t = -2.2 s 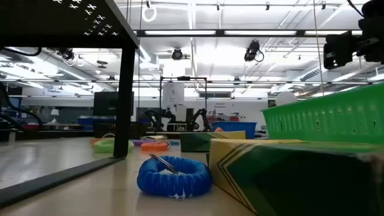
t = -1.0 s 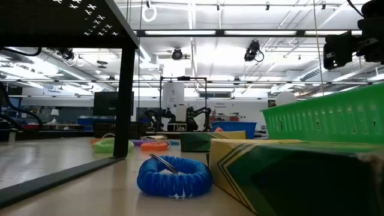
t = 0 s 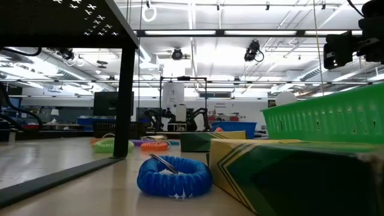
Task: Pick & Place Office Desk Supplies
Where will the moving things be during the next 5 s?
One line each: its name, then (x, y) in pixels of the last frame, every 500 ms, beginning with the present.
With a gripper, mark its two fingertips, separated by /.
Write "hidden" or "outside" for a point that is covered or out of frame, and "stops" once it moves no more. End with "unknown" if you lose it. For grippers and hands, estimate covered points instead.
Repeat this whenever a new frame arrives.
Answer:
left gripper: (59, 43)/(48, 33) (60, 42)/(49, 32) (65, 39)/(53, 28) (75, 39)/(62, 27) (84, 42)/(73, 32) (104, 54)/(96, 44) (124, 67)/(119, 57) (129, 71)/(124, 63) (130, 74)/(126, 67) stops
right gripper: (326, 37)/(359, 22) (323, 37)/(353, 23) (314, 34)/(338, 21) (307, 40)/(326, 26) (300, 64)/(315, 51) (270, 84)/(280, 63) (249, 102)/(255, 82) (266, 120)/(277, 120) (272, 138)/(286, 139) (276, 145)/(286, 146) (275, 144)/(278, 144)

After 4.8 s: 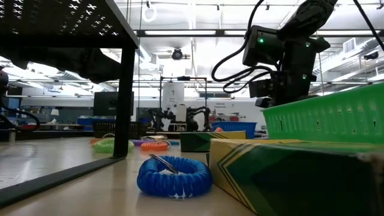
yellow coil keychain: hidden hidden hidden (205, 89) (209, 98) (229, 112) (241, 119) hidden hidden hidden hidden
right gripper: (278, 146)/(282, 146) (269, 141)/(272, 141) (244, 117)/(246, 119) (215, 90)/(217, 91) (213, 94)/(215, 96) (230, 109)/(233, 111) (238, 116)/(241, 117) (234, 114)/(237, 115) (230, 111)/(234, 114) (224, 114)/(232, 118) (219, 123)/(226, 127)

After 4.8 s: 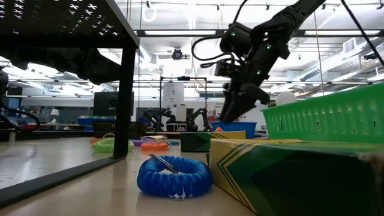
orange coil keychain: (219, 134) (219, 134) (221, 135) (222, 135) (224, 126) (225, 114) (228, 107) (231, 111) hidden hidden hidden
right gripper: (220, 119)/(228, 124) (218, 128)/(223, 133) (219, 131)/(224, 133) (221, 133)/(224, 134) (222, 124)/(225, 125) (223, 112)/(226, 113) (226, 104)/(229, 105) (229, 109)/(231, 110) (228, 111)/(231, 113) (241, 118)/(247, 120) (257, 126)/(266, 129)

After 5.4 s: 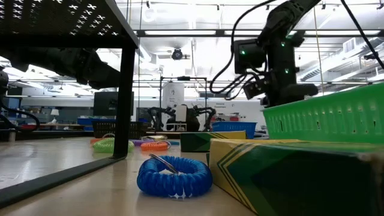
blue coil keychain: hidden hidden hidden hidden (248, 122) (224, 93) (220, 92) (222, 104) (225, 115) (227, 122) hidden
right gripper: (269, 133)/(281, 136) (271, 139)/(281, 141) (273, 144)/(280, 145) (271, 142)/(274, 142) (248, 117)/(251, 118) (221, 85)/(223, 86) (217, 86)/(219, 88) (221, 98)/(223, 100) (224, 109)/(227, 111) (227, 113)/(230, 114) (228, 103)/(231, 105)

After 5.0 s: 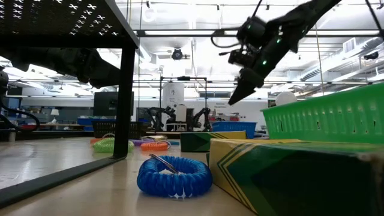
right gripper: (228, 103)/(231, 105) (264, 102)/(268, 104) (301, 110)/(308, 111) (305, 121)/(313, 123) (310, 133)/(319, 134) (314, 145)/(324, 146) (316, 145)/(321, 146) (307, 142)/(311, 143) (286, 133)/(290, 134) (261, 117)/(264, 118) (236, 100)/(239, 102)

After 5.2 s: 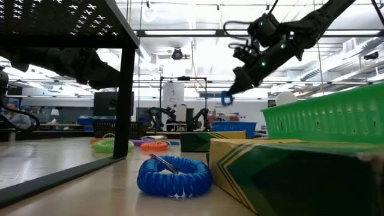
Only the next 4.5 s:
blue coil keychain: (227, 98) (235, 111) (238, 120) hidden hidden hidden hidden hidden hidden hidden
left gripper: (131, 83)/(127, 77) (131, 83)/(127, 77) (131, 83)/(127, 77) (131, 83)/(127, 77) (132, 76)/(128, 70) (144, 79)/(142, 71) (155, 102)/(156, 100) (161, 118)/(161, 115) (167, 130)/(166, 128) (172, 140)/(170, 140)
right gripper: (226, 94)/(229, 95) (233, 107)/(236, 109) (236, 116)/(238, 118) (234, 115)/(237, 117) (223, 100)/(226, 102) (212, 80)/(215, 83) (219, 68)/(221, 71) (233, 18)/(236, 13) (238, 11)/(241, 4) (239, 13)/(242, 5)

